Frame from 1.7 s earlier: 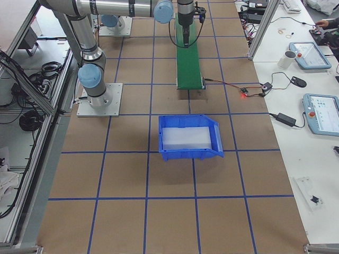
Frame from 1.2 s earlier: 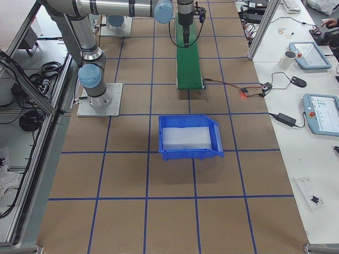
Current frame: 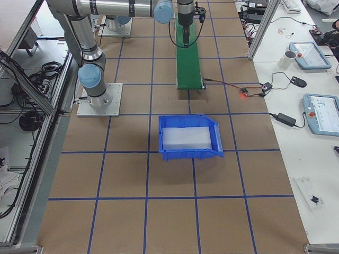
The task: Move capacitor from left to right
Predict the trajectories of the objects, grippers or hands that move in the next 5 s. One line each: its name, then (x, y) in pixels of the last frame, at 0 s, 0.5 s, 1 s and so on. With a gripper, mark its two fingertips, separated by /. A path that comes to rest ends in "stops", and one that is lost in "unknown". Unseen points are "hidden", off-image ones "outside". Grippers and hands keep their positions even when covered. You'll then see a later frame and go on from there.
robot's left gripper: outside outside outside outside outside outside/(171, 0) outside/(171, 1) stops

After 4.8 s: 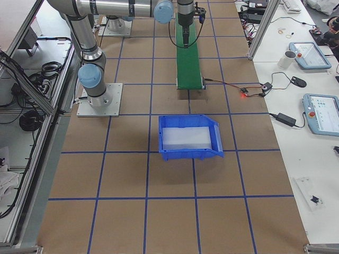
robot's left gripper: outside/(168, 2) outside/(169, 2) (168, 1)/(168, 2) outside outside outside/(178, 2) (182, 9)/(182, 11) (185, 14)/(185, 16) (186, 16)/(186, 19) stops

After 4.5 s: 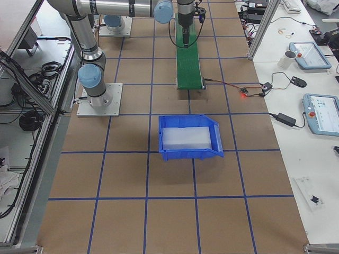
robot's left gripper: (188, 17)/(188, 19) (188, 17)/(188, 19) (187, 15)/(188, 21) (189, 2)/(191, 7) outside outside outside outside/(180, 1) outside stops
robot's right gripper: (186, 38)/(186, 48) (186, 38)/(186, 48) (186, 38)/(186, 48) (186, 38)/(186, 48) (187, 40)/(188, 50) (186, 46)/(188, 57) (186, 52)/(188, 64) (187, 54)/(189, 67) (189, 58)/(191, 70) stops

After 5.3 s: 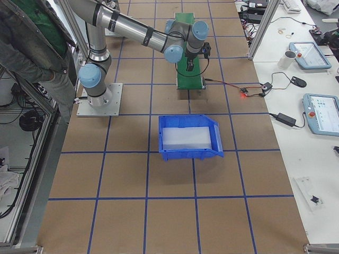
dark cylindrical capacitor: hidden hidden hidden hidden hidden hidden hidden hidden (191, 76) (194, 81) (197, 87)
robot's right gripper: (187, 57)/(187, 70) (187, 59)/(187, 72) (188, 60)/(188, 73) (189, 61)/(189, 74) (191, 61)/(190, 74) (194, 63)/(193, 75) (195, 64)/(195, 77) (193, 67)/(193, 78) (187, 72)/(187, 77) (189, 71)/(189, 76) (195, 76)/(195, 81)

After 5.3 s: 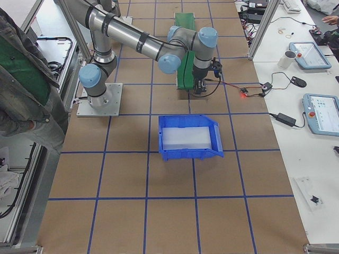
dark cylindrical capacitor: (199, 91) (195, 107) (192, 124) (192, 133) (195, 134) (198, 135) stops
robot's right gripper: (195, 89)/(195, 94) (189, 110)/(190, 115) (185, 124)/(185, 129) (188, 133)/(189, 138) (190, 133)/(191, 139) (192, 133)/(193, 139) (198, 128)/(201, 140) (198, 115)/(200, 128) (197, 90)/(199, 104) (198, 65)/(199, 77) (195, 52)/(196, 63)

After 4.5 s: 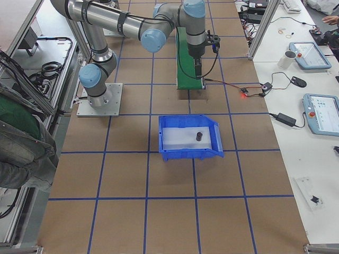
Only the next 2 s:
robot's right gripper: (198, 66)/(199, 78) (196, 52)/(196, 64) (192, 41)/(192, 52) (190, 37)/(190, 48) (190, 37)/(190, 48)

